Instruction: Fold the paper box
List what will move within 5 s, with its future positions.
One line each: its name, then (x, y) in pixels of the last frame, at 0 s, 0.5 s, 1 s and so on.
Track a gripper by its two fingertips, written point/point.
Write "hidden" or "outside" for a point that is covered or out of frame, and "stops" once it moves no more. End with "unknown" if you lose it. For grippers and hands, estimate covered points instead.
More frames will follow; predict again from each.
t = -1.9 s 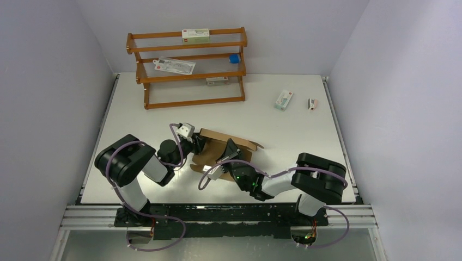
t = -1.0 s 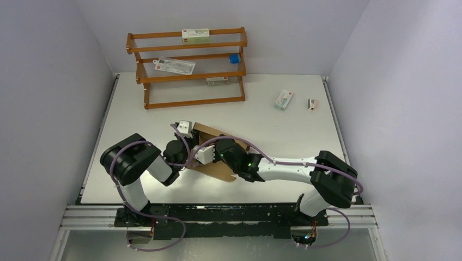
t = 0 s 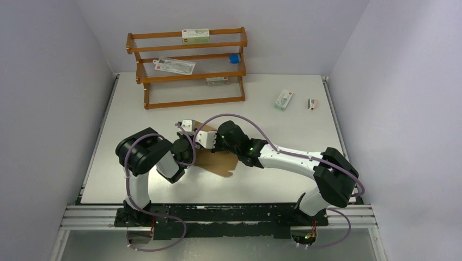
brown cardboard box: (216, 148) (217, 151) (219, 154) (221, 156) (223, 156) (224, 155) stops
robot's left gripper: (198, 126)/(200, 127) (196, 125)/(197, 125) (199, 129)/(200, 129) (202, 133)/(203, 133) (206, 134)/(207, 134) (204, 132)/(205, 132) (203, 131)/(204, 131) (201, 131)/(203, 131) (192, 137)/(205, 138) (179, 131)/(198, 130) (186, 123)/(203, 121)
robot's right gripper: (217, 135)/(217, 134) (220, 131)/(221, 127) (220, 132)/(223, 120) (218, 132)/(226, 117) (215, 135)/(224, 123) (216, 137)/(223, 129) (216, 135)/(222, 129) (216, 133)/(224, 125) (219, 125)/(231, 115) (236, 118)/(255, 113) (244, 133)/(258, 134)

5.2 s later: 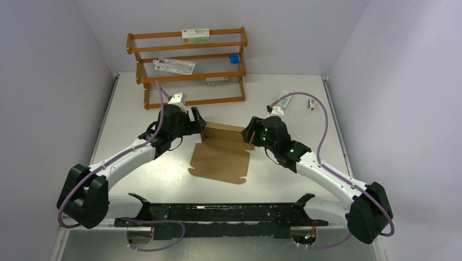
brown cardboard box: (222, 152) (222, 152) (219, 152) (218, 153) (216, 154) (216, 153) (216, 153) (215, 153) (212, 155) (207, 157) (210, 159)
robot's left gripper: (189, 124)/(205, 122) (192, 125)/(208, 124) (193, 127)/(208, 126) (190, 131)/(204, 131) (183, 134)/(200, 133) (172, 126)/(192, 124) (186, 125)/(203, 125) (192, 124)/(208, 125) (195, 124)/(211, 126) (198, 126)/(214, 128) (202, 128)/(216, 130)
robot's right gripper: (243, 131)/(256, 133) (240, 129)/(251, 131) (238, 127)/(245, 128) (235, 126)/(239, 127) (234, 126)/(237, 127) (243, 126)/(249, 128) (244, 140)/(251, 143) (237, 140)/(242, 141) (233, 142)/(235, 142) (227, 144)/(229, 143) (222, 144)/(224, 143)

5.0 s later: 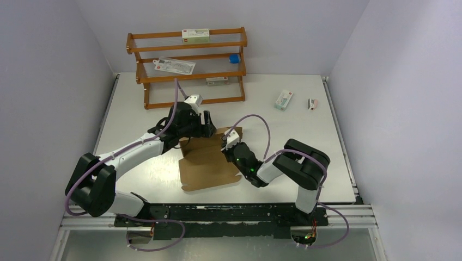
robot's left gripper: (202, 128)/(216, 130) (193, 120)/(211, 122) (175, 122)/(195, 121) (164, 134)/(185, 133) (165, 137)/(185, 135) (170, 138)/(189, 137) (175, 136)/(193, 135) (178, 134)/(194, 132) (171, 125)/(190, 124) (195, 148)/(213, 155) (205, 151)/(222, 160)
robot's right gripper: (222, 144)/(224, 143) (223, 146)/(232, 140) (240, 134)/(253, 127) (238, 129)/(248, 120) (232, 129)/(239, 120) (229, 132)/(233, 125) (228, 135)/(229, 133) (229, 135)/(230, 134) (231, 139)/(233, 138) (232, 138)/(235, 137) (233, 139)/(240, 134)

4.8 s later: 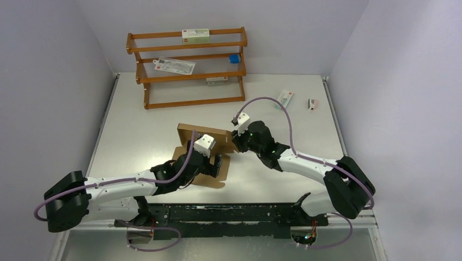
brown cardboard box: (204, 155) (204, 155) (202, 155) (199, 155) (197, 155) (194, 156) (191, 156) stops
robot's left gripper: (205, 152)/(222, 161) (206, 150)/(223, 159) (208, 151)/(224, 160) (213, 149)/(228, 159) (212, 144)/(228, 153) (214, 143)/(228, 150) (212, 146)/(219, 148) (212, 148)/(215, 149) (209, 148)/(215, 150) (210, 146)/(223, 151) (208, 144)/(217, 147)
robot's right gripper: (232, 140)/(237, 136) (232, 131)/(240, 125) (229, 137)/(235, 131) (227, 133)/(230, 130) (226, 134)/(228, 132) (226, 135)/(227, 133) (226, 136)/(227, 135) (224, 138)/(229, 133) (220, 136)/(224, 132) (221, 137)/(221, 137) (221, 139)/(221, 139)

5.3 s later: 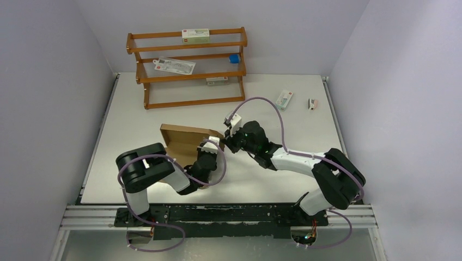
brown cardboard box: (188, 154) (188, 154) (188, 153) (188, 151) (188, 151) (188, 151) (188, 149) (187, 149) (191, 149) (199, 150) (203, 151)
robot's left gripper: (209, 143)/(214, 144) (209, 146)/(213, 147) (210, 147)/(212, 147) (211, 147)/(212, 147) (212, 147)/(213, 147) (212, 148)/(213, 148) (212, 148)/(214, 148) (204, 145)/(209, 146) (205, 153)/(207, 153) (216, 153)/(218, 153) (219, 153)/(224, 153)
robot's right gripper: (222, 140)/(222, 139) (222, 141)/(223, 141) (220, 146)/(222, 145) (217, 130)/(223, 126) (216, 136)/(221, 132) (213, 135)/(214, 134) (215, 133)/(215, 133) (215, 132)/(215, 132) (217, 130)/(217, 130) (222, 128)/(223, 128) (225, 129)/(225, 129)

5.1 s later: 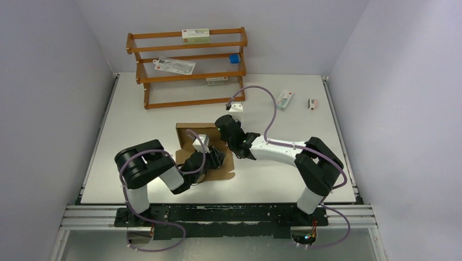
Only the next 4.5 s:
brown cardboard box: (204, 151) (196, 143) (194, 127) (195, 130) (197, 136) (203, 144) (209, 150) (211, 152) (213, 154) (214, 156)
robot's left gripper: (220, 153)/(227, 154) (221, 152)/(231, 155) (204, 147)/(215, 148) (189, 136)/(197, 135) (198, 142)/(203, 141) (216, 156)/(220, 156) (223, 157)/(226, 157) (225, 159)/(229, 159) stops
robot's right gripper: (225, 129)/(226, 129) (223, 130)/(223, 130) (221, 130)/(222, 130) (219, 130)/(220, 130) (222, 129)/(223, 129) (228, 126)/(229, 126) (228, 125)/(230, 125) (229, 128)/(232, 128) (230, 136)/(236, 135) (227, 134)/(232, 131)

